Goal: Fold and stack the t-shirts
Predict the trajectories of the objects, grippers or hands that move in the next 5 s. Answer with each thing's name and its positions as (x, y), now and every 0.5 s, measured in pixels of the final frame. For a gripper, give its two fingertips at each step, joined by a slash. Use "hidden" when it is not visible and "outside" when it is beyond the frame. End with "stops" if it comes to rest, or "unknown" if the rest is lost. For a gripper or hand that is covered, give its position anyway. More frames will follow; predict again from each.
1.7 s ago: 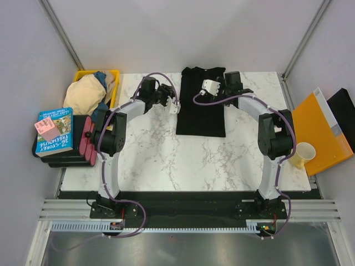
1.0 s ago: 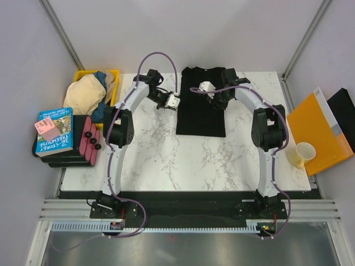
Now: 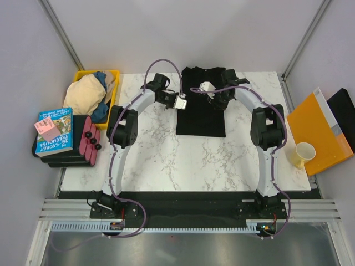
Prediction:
black t-shirt: (201, 102) (201, 102) (201, 102) (201, 102) (201, 102) (201, 102) (201, 102) (202, 102) (202, 109) (200, 120) (198, 128)
robot's left gripper: (184, 107)/(184, 107) (184, 103)/(184, 103) (184, 102)/(184, 102) (173, 95)/(173, 96) (174, 130)/(168, 140) (182, 128)/(176, 139) (184, 128)/(179, 135) (180, 132)/(180, 132) (173, 135)/(173, 135) (168, 139)/(168, 139) (173, 124)/(173, 124)
robot's right gripper: (215, 109)/(215, 109) (217, 106)/(217, 106) (220, 99)/(220, 99) (224, 108)/(227, 99) (231, 136)/(228, 123) (224, 145)/(219, 133) (219, 136)/(216, 125) (217, 130)/(217, 130) (219, 140)/(219, 140) (221, 153)/(221, 153) (219, 142)/(219, 142)

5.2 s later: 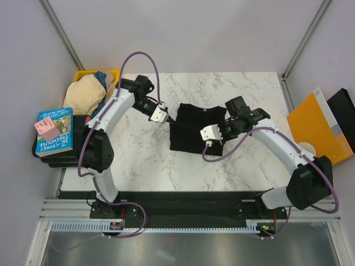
black t-shirt: (199, 129) (201, 127) (203, 125) (203, 123) stops
robot's left gripper: (174, 123)/(174, 123) (179, 115)/(179, 115) (180, 113)/(180, 113) (181, 107)/(180, 108) (177, 96)/(176, 104) (175, 91)/(175, 91) (177, 115)/(177, 115) (176, 119)/(176, 119) (175, 97)/(172, 110) (188, 104)/(183, 117) (195, 107)/(189, 120)
robot's right gripper: (219, 135)/(219, 135) (222, 122)/(222, 122) (220, 115)/(220, 115) (221, 112)/(221, 104) (226, 103)/(230, 93) (224, 95)/(224, 95) (214, 117)/(214, 117) (214, 116)/(215, 113) (233, 115)/(242, 110) (228, 122)/(232, 122) (224, 125)/(227, 126)

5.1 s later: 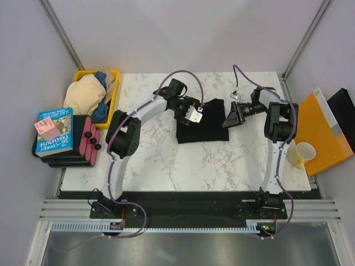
black t-shirt: (202, 122) (200, 122) (201, 118) (217, 106) (240, 94) (259, 90) (266, 89) stops
robot's left gripper: (195, 107)/(189, 120) (190, 112)/(185, 124) (179, 113)/(174, 125) (173, 108)/(169, 121) (169, 107)/(166, 119) (170, 104)/(166, 116) (170, 102)/(166, 114) (170, 101)/(166, 114) (170, 102)/(166, 114) (169, 105)/(166, 117) (169, 105)/(166, 117)
robot's right gripper: (222, 125)/(225, 127) (213, 127)/(216, 127) (215, 122)/(215, 122) (235, 107)/(235, 107) (259, 96)/(259, 96) (281, 94)/(281, 94) (286, 95)/(286, 95) (283, 96)/(296, 90) (268, 90)/(268, 90) (255, 100)/(255, 100) (256, 97)/(256, 97)

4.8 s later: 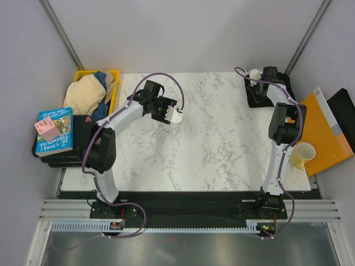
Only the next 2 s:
robot's left gripper: (169, 105)/(166, 117) (169, 104)/(166, 116) (169, 104)/(166, 116) (168, 98)/(168, 112) (146, 70)/(160, 83)
robot's right gripper: (255, 100)/(255, 100) (257, 87)/(257, 87) (251, 89)/(251, 89) (253, 84)/(253, 84) (242, 67)/(261, 60)

